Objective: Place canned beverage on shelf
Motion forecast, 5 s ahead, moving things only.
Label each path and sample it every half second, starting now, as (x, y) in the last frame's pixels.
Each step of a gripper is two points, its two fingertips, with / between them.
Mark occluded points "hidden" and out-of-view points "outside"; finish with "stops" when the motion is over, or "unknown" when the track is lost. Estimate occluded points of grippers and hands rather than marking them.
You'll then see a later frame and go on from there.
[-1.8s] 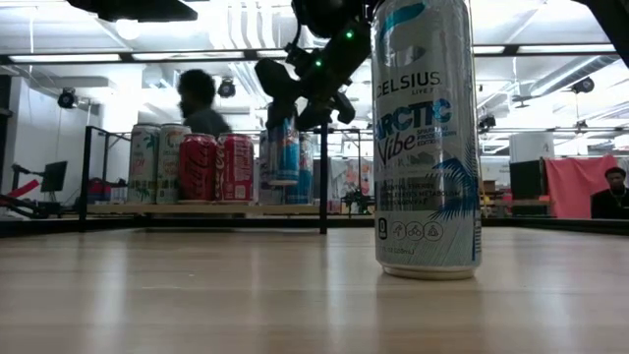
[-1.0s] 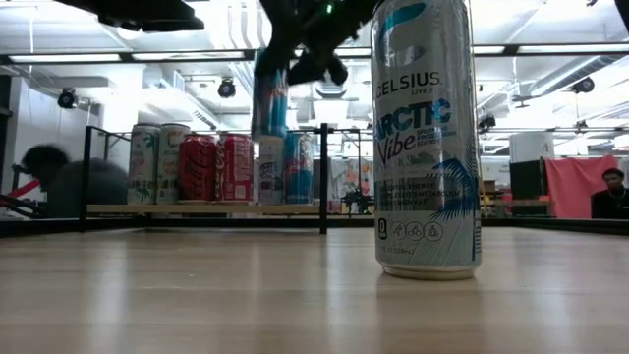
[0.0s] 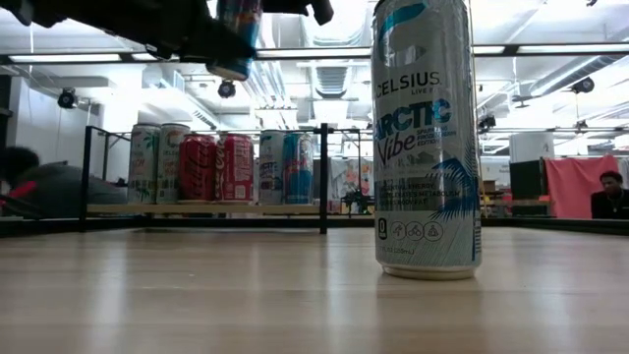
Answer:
blue Red Bull can: (237, 26) (237, 27) (237, 44) (239, 53) (242, 60) (250, 67) (272, 92) (279, 118) (287, 142) (294, 160) (296, 163)
robot's left gripper: (240, 51)/(256, 46) (244, 46)/(255, 43) (241, 59)/(250, 60) (243, 77)/(253, 81) (243, 75)/(253, 78) (237, 71)/(255, 76) (213, 29)/(231, 32) (191, 3)/outside stops
robot's right gripper: outside/(247, 8) outside/(246, 10) outside/(261, 16) (249, 6)/(268, 23) (241, 22)/(258, 34) (247, 29)/(260, 37) (269, 60)/(280, 66) (277, 84)/(287, 89) (281, 116)/(291, 118) (287, 135)/(296, 135) (287, 141)/(299, 140)

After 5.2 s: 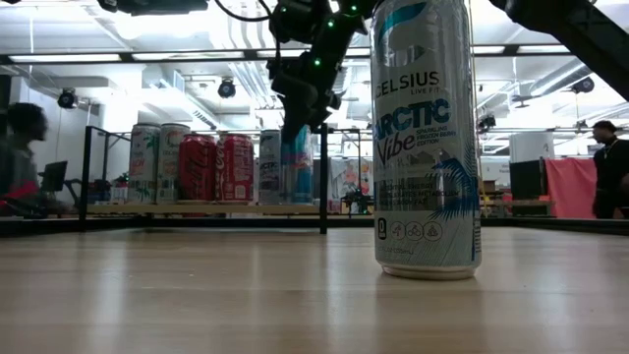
robot's left gripper: (189, 6)/(207, 2) (189, 4)/(206, 7) outside/(199, 9) (178, 2)/(194, 18) (178, 2)/(194, 18) (178, 2)/(194, 18) (178, 3)/(194, 18) (177, 6)/(195, 13) outside outside outside
robot's right gripper: (287, 141)/(300, 139) (284, 121)/(296, 120) (288, 97)/(298, 98) (292, 125)/(294, 125) (290, 130)/(290, 130) (294, 138)/(294, 138) (294, 135)/(294, 135) (289, 112)/(289, 112) (280, 71)/(280, 71) (275, 24)/(275, 24) outside

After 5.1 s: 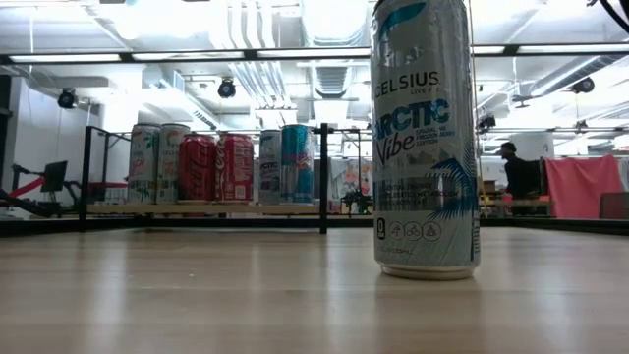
Celsius Peach Vibe can: hidden hidden hidden hidden hidden hidden hidden hidden (88, 59) (138, 68) (124, 115)
robot's left gripper: outside outside outside outside outside outside outside outside (135, 5)/outside (157, 31)/(145, 24) (133, 89)/(122, 90)

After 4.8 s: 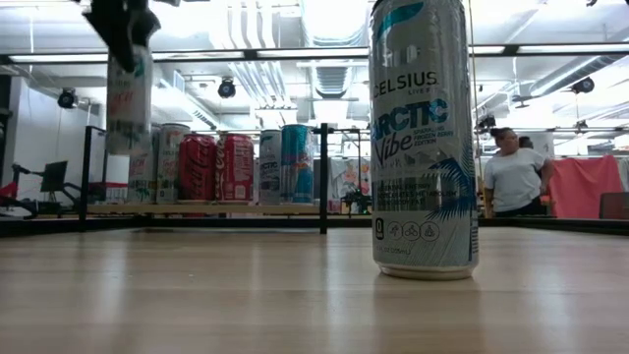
Celsius Peach Vibe can: (129, 99) (116, 138) (126, 144) (136, 150) (141, 154) (142, 156) (136, 158) stops
robot's left gripper: (142, 69)/(131, 67) (129, 106)/(119, 109) (141, 117)/(134, 118) (143, 123)/(138, 123) (151, 127)/(147, 128) (147, 128)/(143, 129) (143, 129)/(140, 131) (140, 132)/(137, 135) (137, 129)/(134, 133) (134, 119)/(132, 125) (147, 68)/(153, 61)

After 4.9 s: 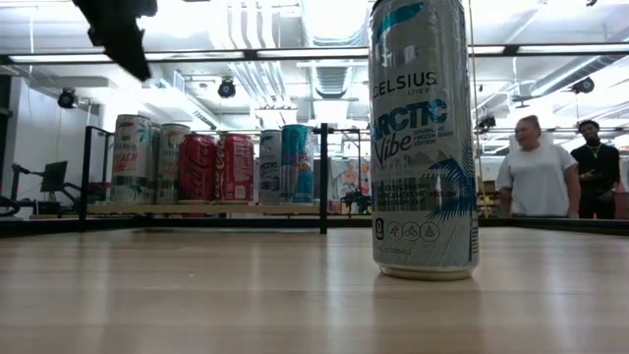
robot's left gripper: (140, 80)/(147, 78) (162, 67)/(164, 57) (145, 130)/(148, 127) (144, 123)/(147, 122) (140, 131)/(143, 130) (137, 130)/(140, 130) (135, 132)/(139, 132) (167, 105)/(169, 104) (191, 7)/(190, 3) (190, 14)/(188, 10) outside

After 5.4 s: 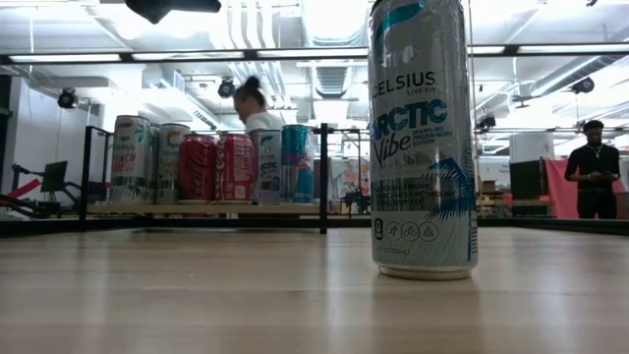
Celsius Arctic Vibe can: (425, 135) (425, 135) (425, 135) (425, 135) (425, 135) (420, 134) (393, 121) (308, 84) (271, 80) (261, 74) (250, 66)
robot's left gripper: outside (234, 19)/(233, 17) (236, 15)/(235, 12) (239, 14)/(238, 12) (239, 14)/(238, 11) (243, 2)/outside outside outside (223, 20)/(215, 12) (242, 61)/(233, 51) (266, 85)/(265, 83)
robot's right gripper: outside outside outside/(406, 4) outside/(414, 25) outside/(417, 58) (452, 52)/(412, 99) (421, 63)/(398, 97) (326, 42)/(313, 57) (286, 45)/(275, 47) (287, 47)/(275, 48) (272, 33)/(261, 32)

